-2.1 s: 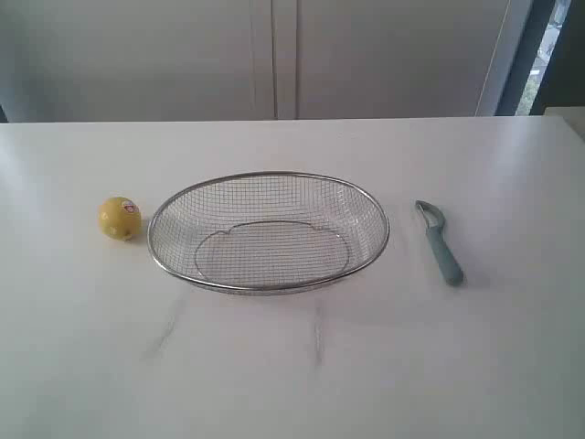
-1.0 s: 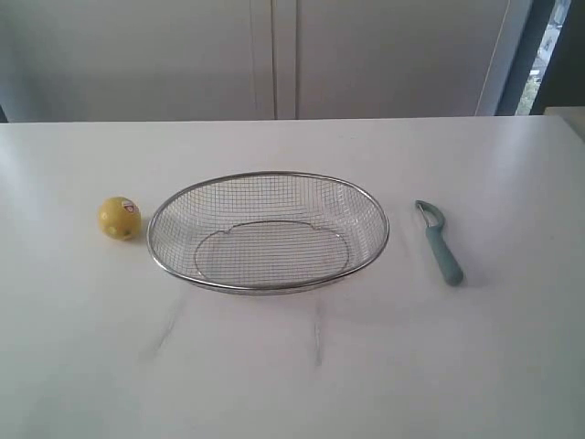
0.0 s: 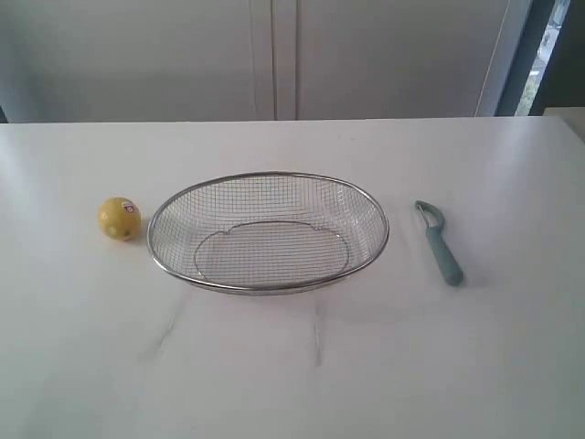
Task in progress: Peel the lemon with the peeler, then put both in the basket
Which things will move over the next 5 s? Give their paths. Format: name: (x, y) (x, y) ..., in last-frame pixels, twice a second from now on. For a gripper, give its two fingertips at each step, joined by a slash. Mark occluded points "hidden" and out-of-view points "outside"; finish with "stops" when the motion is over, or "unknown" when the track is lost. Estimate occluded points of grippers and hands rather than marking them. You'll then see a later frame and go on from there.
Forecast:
robot's right gripper: outside outside outside outside outside outside outside outside (566, 134)/(567, 134) (522, 195)/(522, 195) (513, 199)/(513, 199)

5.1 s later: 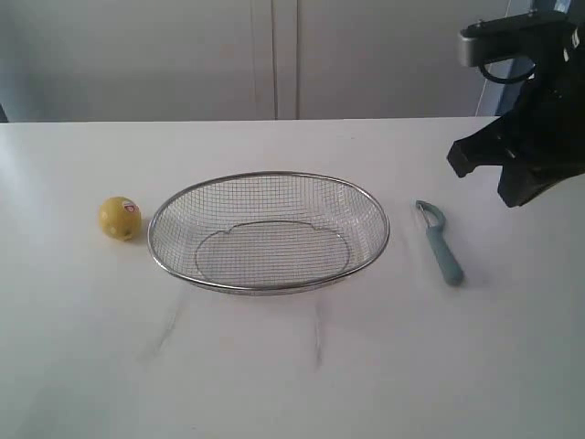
robot's right gripper: (512, 199)/(512, 199) (490, 235)/(490, 235) (476, 222)/(476, 222) (455, 232)/(455, 232) (443, 231)/(452, 230) (429, 236)/(463, 234) (427, 230)/(460, 228) (425, 250)/(457, 248) (425, 260)/(457, 257) stops

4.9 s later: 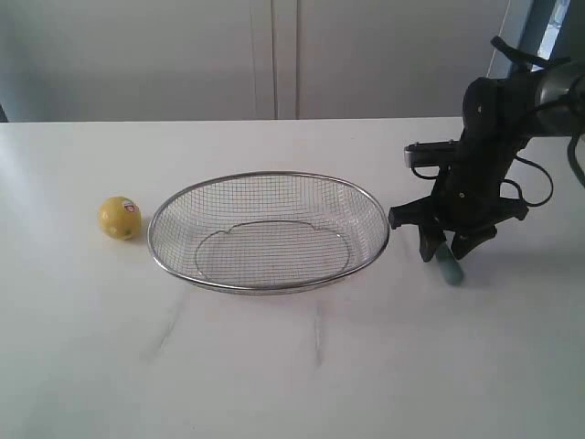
teal peeler: (441, 243) (441, 243) (441, 243) (441, 243) (441, 243) (439, 243) (444, 245) (452, 233) (466, 219) (462, 181) (427, 170)
robot's right gripper: (425, 260)/(457, 257) (424, 264)/(456, 262) (427, 264)/(455, 263) (427, 264)/(455, 263) (429, 266)/(457, 263) (433, 265)/(453, 264) (437, 267)/(458, 265) (448, 256)/(470, 253) (462, 246)/(485, 243) (458, 205)/(482, 204) (416, 190)/(438, 190)

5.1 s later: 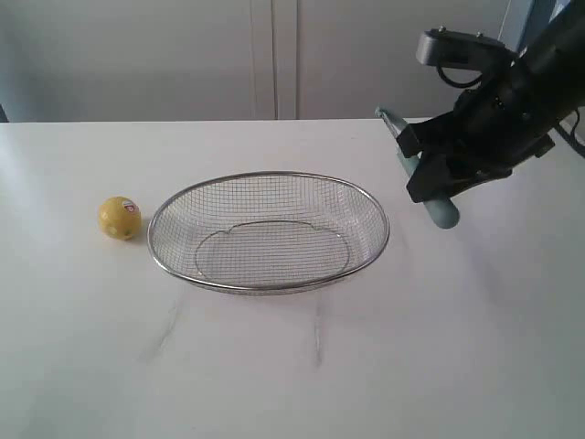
teal peeler: (419, 169) (406, 178) stops
robot's left gripper: outside outside outside outside outside outside outside outside outside outside/(1, 108) (37, 167)/(40, 167)
robot's right gripper: (413, 196)/(434, 195) (398, 205)/(418, 205) stops

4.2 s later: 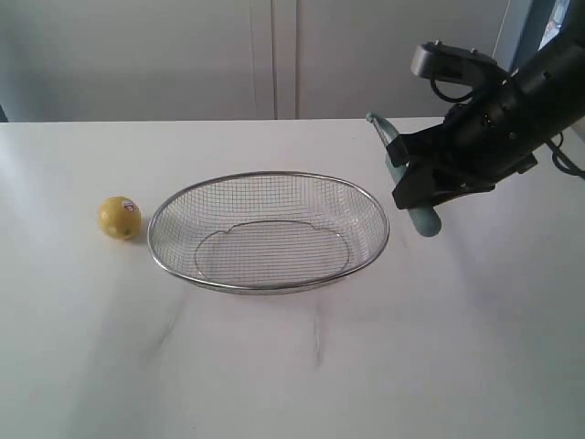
yellow lemon: (120, 219) (120, 219) (120, 219) (120, 219) (120, 219) (120, 219) (120, 219) (120, 219) (120, 219) (120, 219) (116, 202)
robot's left gripper: outside outside/(3, 139) (74, 183)/(78, 184) (98, 206)/(102, 207) (81, 185)/(129, 209) (90, 196)/(143, 209) (98, 210)/(150, 220) (102, 216)/(153, 225) (102, 213)/(154, 221) (104, 225)/(156, 230) (105, 219)/(151, 223)

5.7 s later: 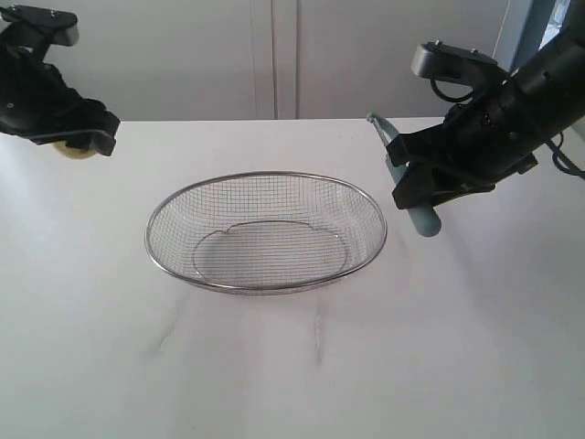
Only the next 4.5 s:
yellow lemon: (76, 134) (134, 159) (161, 170) (166, 172) (166, 172) (166, 173) (166, 173) (165, 174) (165, 173) (165, 168)
teal peeler: (405, 176) (405, 176) (405, 176) (408, 177) (429, 187) (416, 197) (394, 207) (346, 225) (331, 191) (284, 189)
robot's left gripper: (61, 141)/(116, 146) (135, 169)/(166, 181) (187, 185)/(190, 209) (187, 185)/(190, 209) (187, 185)/(190, 209) (187, 185)/(190, 209) (187, 186)/(189, 210) (186, 187)/(190, 209) (180, 193)/(199, 193) (181, 190)/(202, 186)
robot's right gripper: (398, 202)/(418, 202) (398, 202)/(418, 202) (398, 202)/(418, 202) (398, 200)/(418, 200) (419, 209)/(440, 206) (448, 235)/(469, 231) (417, 229)/(437, 224) (351, 263)/(369, 250) (333, 233)/(352, 220) (291, 229)/(310, 214)

